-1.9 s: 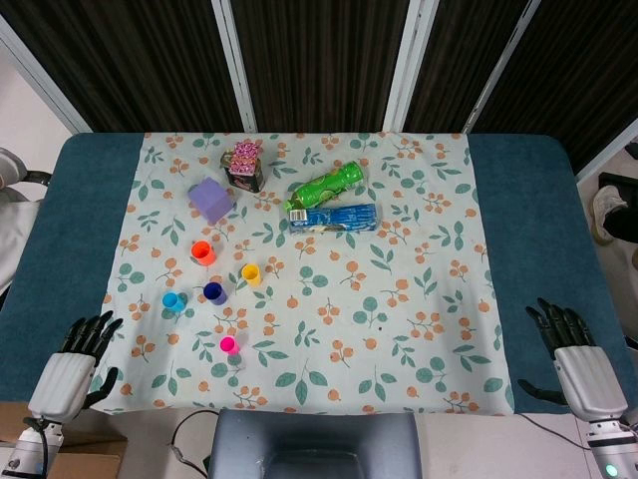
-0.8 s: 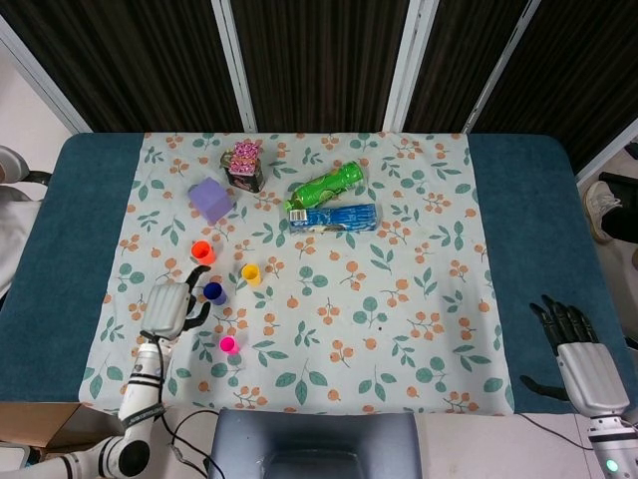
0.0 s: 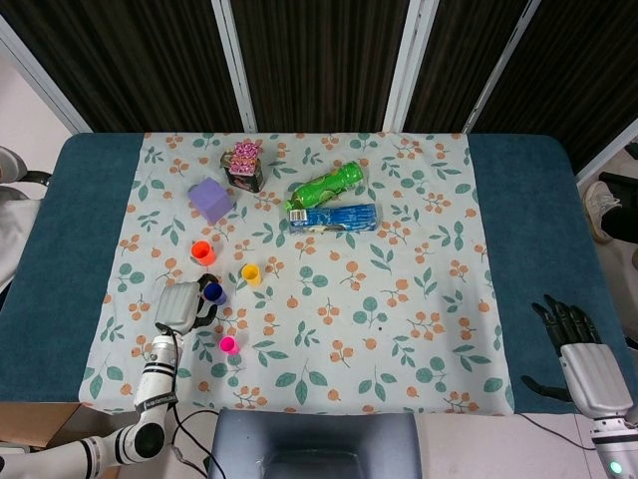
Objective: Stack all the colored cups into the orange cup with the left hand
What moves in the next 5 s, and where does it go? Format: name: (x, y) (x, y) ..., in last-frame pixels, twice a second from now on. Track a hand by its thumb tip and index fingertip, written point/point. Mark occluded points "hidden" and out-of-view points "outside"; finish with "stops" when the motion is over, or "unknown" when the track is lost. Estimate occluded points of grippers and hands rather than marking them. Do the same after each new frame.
dark blue cup: (215, 293) (211, 279) (198, 254) (196, 247) (202, 251) (202, 251) (202, 251) (202, 251) hidden hidden (202, 251)
yellow cup: (251, 274) (251, 274) (251, 274) (251, 274) (251, 274) (251, 274) (251, 274) (248, 272) (234, 255) (212, 250) (199, 250)
left robot hand: (215, 304)/(218, 281) (212, 289)/(214, 269) (199, 264)/(199, 244) (197, 256)/(197, 238) (205, 258)/(198, 213) (245, 281)/(244, 236) (257, 285)/(260, 259) (249, 280)/(251, 262) (236, 264)/(238, 245) (213, 259)/(214, 240) (198, 264)/(199, 241)

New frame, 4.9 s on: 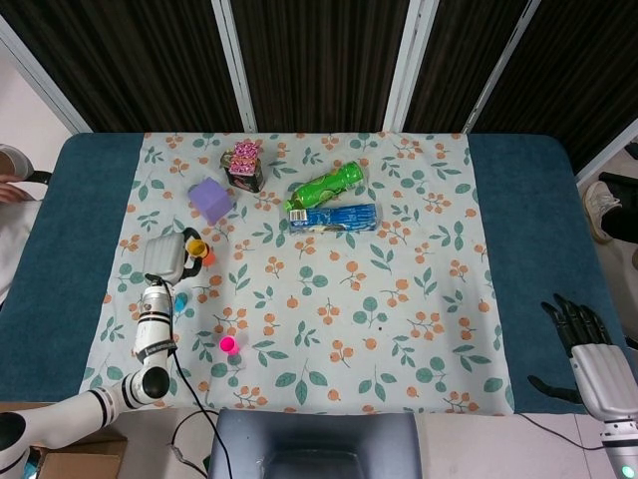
light blue cup: (173, 302) (173, 302) (173, 302) (173, 301) (173, 277) (180, 241) (191, 242) (197, 247) stops
left robot hand: (199, 257)/(200, 238) (191, 289)/(193, 253) (181, 309)/(184, 272) (172, 310)/(174, 288) (171, 285)/(172, 267) (180, 249)/(179, 231) (191, 250)/(189, 232) (202, 260)/(199, 232) (213, 290)/(210, 240) (213, 360)/(215, 307) (230, 362)/(236, 321)
right robot hand: (528, 376)/(541, 302) (525, 378)/(537, 304) (523, 379)/(535, 305) (523, 379)/(535, 305) (524, 379)/(535, 305) (526, 377)/(538, 303) (528, 375)/(541, 301) (527, 376)/(540, 302) (524, 379)/(535, 305) (518, 384)/(525, 309) (521, 383)/(529, 308)

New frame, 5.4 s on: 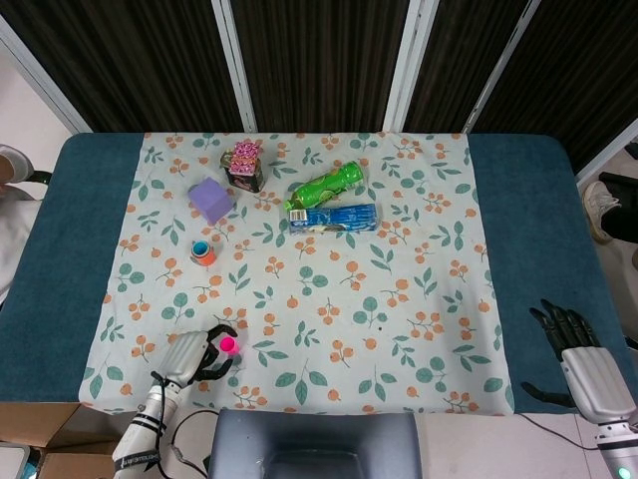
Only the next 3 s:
pink cup: (229, 345) (227, 344) (211, 292) (198, 244) stops
left robot hand: (231, 359)/(237, 335) (231, 352)/(234, 336) (216, 299)/(218, 284) (205, 251)/(203, 237) (205, 251)/(203, 237) (203, 254)/(195, 221) (167, 320)/(165, 271)

